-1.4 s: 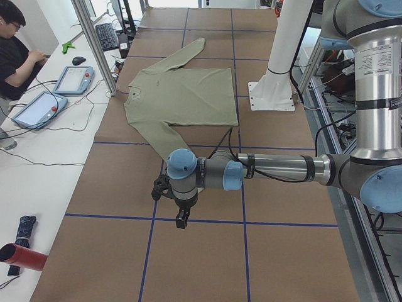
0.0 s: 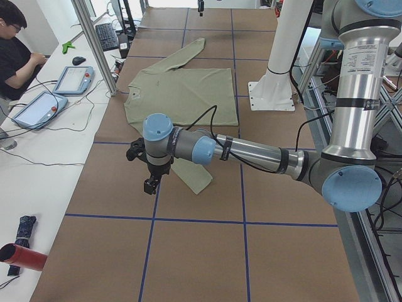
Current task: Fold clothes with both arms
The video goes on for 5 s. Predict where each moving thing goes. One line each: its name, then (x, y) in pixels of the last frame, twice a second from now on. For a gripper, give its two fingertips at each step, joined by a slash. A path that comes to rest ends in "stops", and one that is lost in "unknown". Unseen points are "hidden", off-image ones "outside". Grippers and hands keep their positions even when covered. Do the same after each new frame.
robot's left gripper: (154, 193)/(166, 175) (153, 191)/(167, 175) (153, 189)/(166, 173) (152, 188)/(166, 172) (152, 188)/(166, 172) (151, 187)/(165, 171) stops
robot's right gripper: (202, 18)/(200, 14) (201, 30)/(198, 25) (203, 37)/(201, 32) (204, 42)/(203, 37) (204, 43)/(203, 39) (203, 43)/(203, 42) (202, 42)/(201, 42) (191, 44)/(191, 44) (176, 47)/(176, 47) (165, 58)/(164, 57) (169, 76)/(169, 76)

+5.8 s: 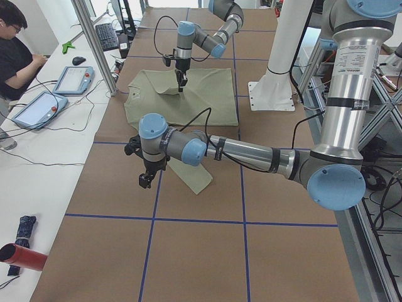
robot's left gripper: (149, 186)/(163, 170) (147, 183)/(160, 168) (145, 181)/(159, 165) (147, 180)/(160, 164) (147, 179)/(160, 163) (147, 179)/(160, 163) (146, 178)/(159, 162) (146, 177)/(158, 161) (144, 176)/(157, 161) (152, 187)/(161, 170) (182, 190)/(183, 173)
robot's right gripper: (181, 93)/(180, 92) (177, 101)/(176, 100) (186, 112)/(183, 107) (184, 112)/(181, 104) (179, 114)/(176, 105) (181, 119)/(179, 110) (187, 123)/(184, 114) (189, 124)/(186, 115) (194, 127)/(192, 118) (194, 113)/(192, 104) (189, 82)/(189, 73)

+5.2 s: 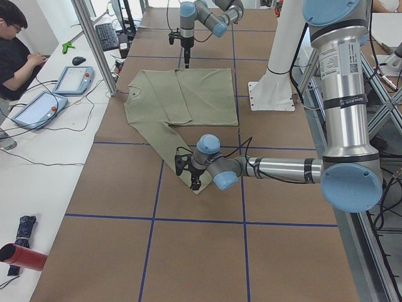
olive green long-sleeve shirt: (179, 109) (179, 109) (179, 109) (179, 109) (179, 109) (179, 109) (179, 109) (179, 109) (178, 107) (177, 104) (177, 102)
robot's left gripper: (192, 188)/(190, 171) (204, 186)/(200, 171) (204, 190)/(200, 175) (203, 193)/(199, 178) (204, 192)/(200, 179) (203, 191)/(201, 181) (202, 185)/(202, 185) (201, 174)/(201, 173) (188, 148)/(188, 147) (158, 125)/(158, 124) (143, 100)/(143, 99)
robot's right gripper: (188, 69)/(188, 61) (189, 52)/(189, 45) (190, 48)/(190, 41) (190, 48)/(190, 41) (191, 48)/(190, 41) (190, 47)/(190, 41) (190, 47)/(190, 41) (191, 45)/(190, 39) (197, 39)/(196, 32) (199, 30)/(199, 24) (201, 28)/(200, 22)

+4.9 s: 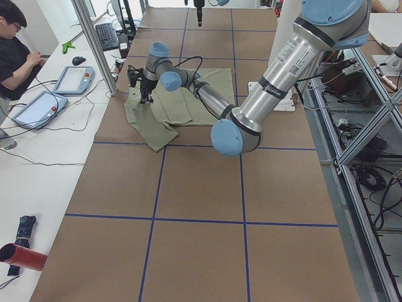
robot's left gripper: (143, 104)/(143, 103) (153, 79)/(153, 78) (166, 63)/(166, 63) (180, 61)/(180, 60) (189, 63)/(189, 63) (191, 64)/(190, 62) (193, 62)/(191, 52) (197, 75)/(196, 64) (203, 87)/(203, 76) (205, 88)/(206, 76) (206, 89)/(207, 76)
robot's right gripper: (201, 28)/(200, 22) (200, 28)/(200, 22) (200, 28)/(200, 22) (200, 29)/(200, 22) (200, 29)/(200, 22) (199, 29)/(200, 23) (198, 30)/(199, 23) (198, 34)/(198, 28) (203, 51)/(204, 45) (199, 67)/(199, 61) (194, 73)/(195, 66)

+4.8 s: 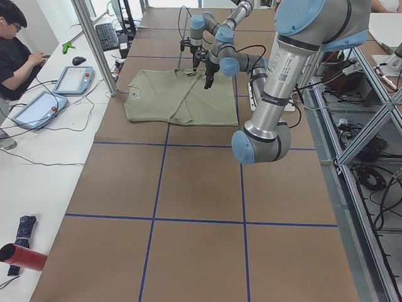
robot's left gripper: (206, 89)/(207, 76) (206, 88)/(207, 76) (206, 88)/(207, 76) (206, 88)/(207, 75) (206, 87)/(207, 74) (206, 86)/(207, 74) (206, 87)/(207, 75) (207, 94)/(208, 81) (207, 102)/(208, 89) stops
robot's right gripper: (195, 72)/(196, 65) (192, 75)/(192, 67) (189, 76)/(189, 68) (188, 76)/(188, 68) (186, 74)/(186, 66) (188, 70)/(187, 62) (192, 66)/(192, 59) (208, 69)/(208, 62) (221, 72)/(222, 65) (224, 71)/(224, 65) (227, 70)/(227, 64)

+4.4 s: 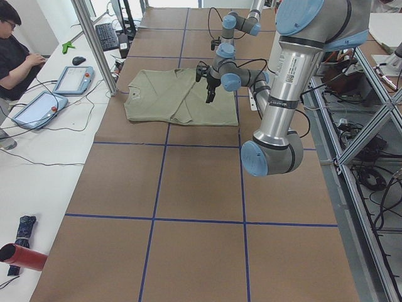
robot's left gripper: (207, 103)/(208, 90) (208, 102)/(208, 89) (208, 102)/(208, 89) (208, 101)/(208, 89) (209, 101)/(210, 88) (210, 100)/(211, 87) (210, 100)/(211, 87) (210, 100)/(211, 87) (215, 112)/(214, 99) (232, 119)/(229, 107) (233, 126)/(230, 115)
robot's right gripper: (224, 72)/(224, 65) (226, 71)/(227, 64) (229, 71)/(229, 64) (230, 75)/(230, 67) stops

